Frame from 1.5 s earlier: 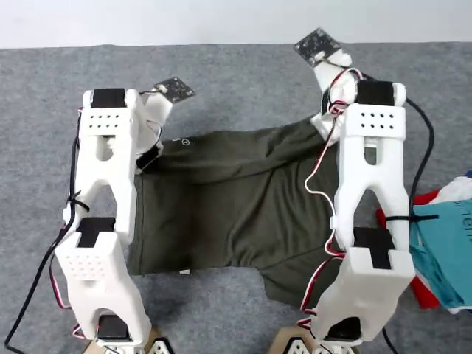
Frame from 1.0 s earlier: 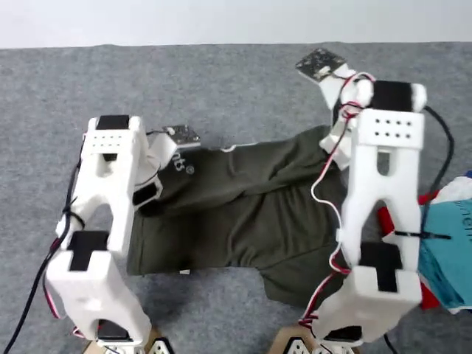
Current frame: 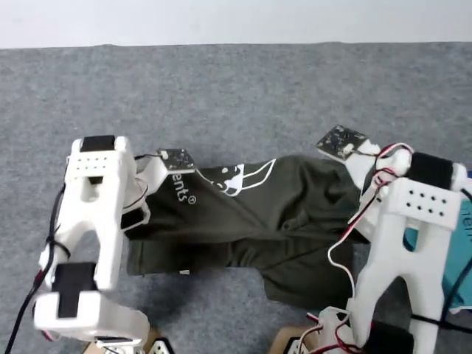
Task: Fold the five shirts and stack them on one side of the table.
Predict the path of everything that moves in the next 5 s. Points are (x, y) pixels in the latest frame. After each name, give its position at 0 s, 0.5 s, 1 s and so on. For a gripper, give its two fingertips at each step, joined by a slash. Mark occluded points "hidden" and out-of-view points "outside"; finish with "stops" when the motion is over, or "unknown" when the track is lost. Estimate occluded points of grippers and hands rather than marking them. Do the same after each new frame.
left gripper: (130, 236)/(135, 235) (127, 227)/(136, 230) (124, 218)/(138, 226) (123, 210)/(136, 216) stops
right gripper: (361, 236)/(366, 234) (362, 243)/(372, 236) (363, 249)/(379, 237) (351, 246)/(369, 237) (338, 249)/(356, 242) (339, 251)/(358, 244) (339, 255)/(358, 249) (339, 253)/(357, 248) (342, 256)/(356, 251) (344, 256)/(354, 253) (347, 251)/(357, 248)

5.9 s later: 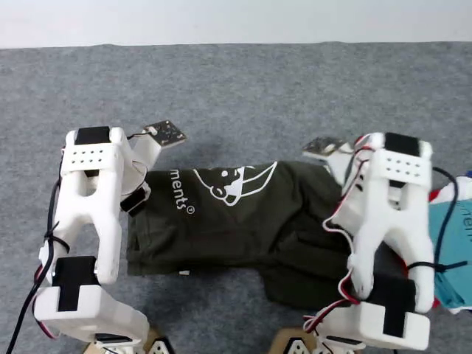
left gripper: (125, 211)/(137, 218) (125, 211)/(138, 219) (126, 211)/(139, 219) (127, 212)/(139, 219) (127, 211)/(139, 218) (127, 211)/(139, 218) (127, 211)/(139, 218) (127, 211)/(139, 218) (125, 206)/(137, 213) (119, 195)/(131, 201) (130, 221)/(143, 241)
right gripper: (352, 240)/(367, 236) (352, 243)/(367, 239) (352, 245)/(367, 242) (353, 249)/(366, 247) (357, 239)/(366, 238) (351, 249)/(363, 248) (348, 253)/(358, 253) (346, 253)/(354, 253) (346, 250)/(352, 250) (349, 241)/(354, 241) (350, 240)/(355, 240)

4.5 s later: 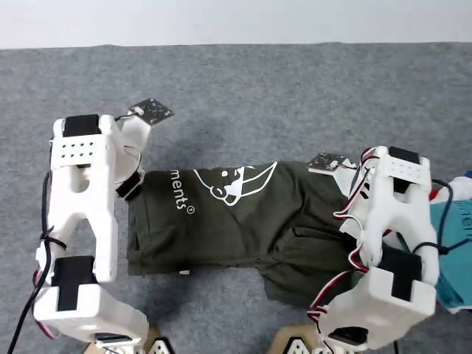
dark olive green T-shirt: (252, 223) (252, 223) (253, 223) (254, 223) (253, 222) (241, 213) (214, 192) (210, 164) (254, 124) (256, 153) (258, 183)
left gripper: (119, 195)/(131, 201) (130, 221)/(143, 241) (136, 240)/(147, 264) (137, 247)/(145, 263) (135, 218)/(139, 220) (96, 154)/(101, 154) (9, 114)/(17, 112) (1, 70)/(9, 68) (50, 71)/(58, 71) (43, 99)/(51, 98) (35, 126)/(44, 125)
right gripper: (349, 241)/(354, 241) (350, 240)/(355, 240) (354, 240)/(359, 240) (357, 238)/(362, 238) (363, 220)/(368, 219) (391, 180)/(396, 178) (447, 133)/(454, 131) (428, 70)/(435, 68) (435, 4)/(442, 1) (441, 26)/(449, 24) (448, 49)/(456, 47)

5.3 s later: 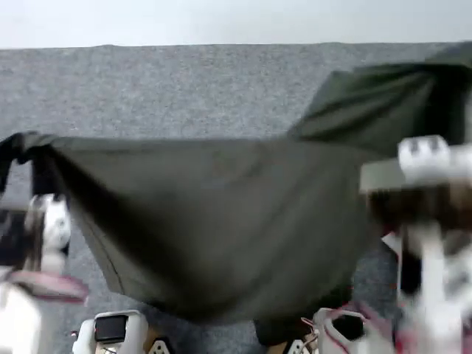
dark olive green T-shirt: (260, 201) (251, 186) (242, 171) (234, 158) (233, 162) (234, 184) (234, 201) (236, 209) (235, 214) (231, 214) (230, 214)
left gripper: (31, 143)/(40, 142) (54, 125)/(62, 124) (77, 107)/(84, 107) (95, 90)/(101, 90) (95, 91)/(101, 92) (111, 148)/(116, 149) (117, 199)/(122, 201) (106, 228)/(111, 228) (100, 236)/(105, 236) (98, 236)/(107, 247) (88, 219)/(99, 235)
right gripper: (451, 63)/(459, 61) (406, 41)/(413, 39) (361, 19)/(367, 17) (323, 2)/(329, 0) (317, 17)/(323, 15) (320, 88)/(325, 86) (326, 150)/(330, 148) (334, 204)/(338, 202) (334, 249)/(339, 247) (331, 260)/(342, 252) (310, 248)/(326, 237)

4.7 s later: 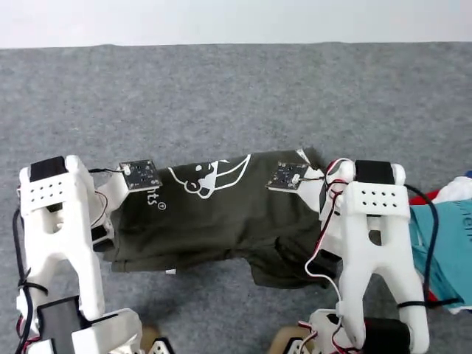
left gripper: (96, 232)/(107, 251) (83, 210)/(94, 225) (83, 207)/(93, 220) (81, 204)/(92, 216) (80, 204)/(91, 216) (79, 204)/(89, 216) (144, 210)/(153, 222) (221, 219)/(228, 232) (278, 249)/(278, 266) (292, 262)/(288, 285) (296, 268)/(290, 292)
right gripper: (330, 262)/(346, 251) (296, 238)/(313, 229) (274, 259)/(291, 250) (268, 250)/(284, 240) (270, 249)/(287, 238) (274, 252)/(291, 241) (352, 252)/(365, 248) (436, 255)/(445, 259) (445, 290)/(452, 296) (445, 298)/(451, 305) (442, 299)/(448, 306)

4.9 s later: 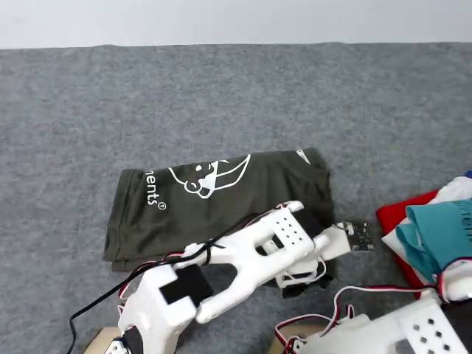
dark olive green T-shirt: (230, 214) (228, 212) (224, 209) (220, 207) stops
left gripper: (295, 270)/(288, 296) (299, 262)/(298, 274) (293, 240)/(296, 243) (275, 208)/(280, 211) (267, 194)/(279, 204) (260, 184)/(271, 196) (192, 175)/(206, 183) (124, 165)/(141, 169) (111, 165)/(128, 167) (122, 172)/(137, 173) (116, 180)/(127, 180)
right gripper: (442, 299)/(448, 306) (442, 299)/(448, 306) (442, 299)/(448, 306) (442, 299)/(448, 306) (442, 299)/(448, 306) (442, 299)/(448, 306) (412, 271)/(422, 274) (381, 243)/(395, 241) (340, 208)/(357, 201) (310, 181)/(327, 172) (306, 175)/(321, 167)

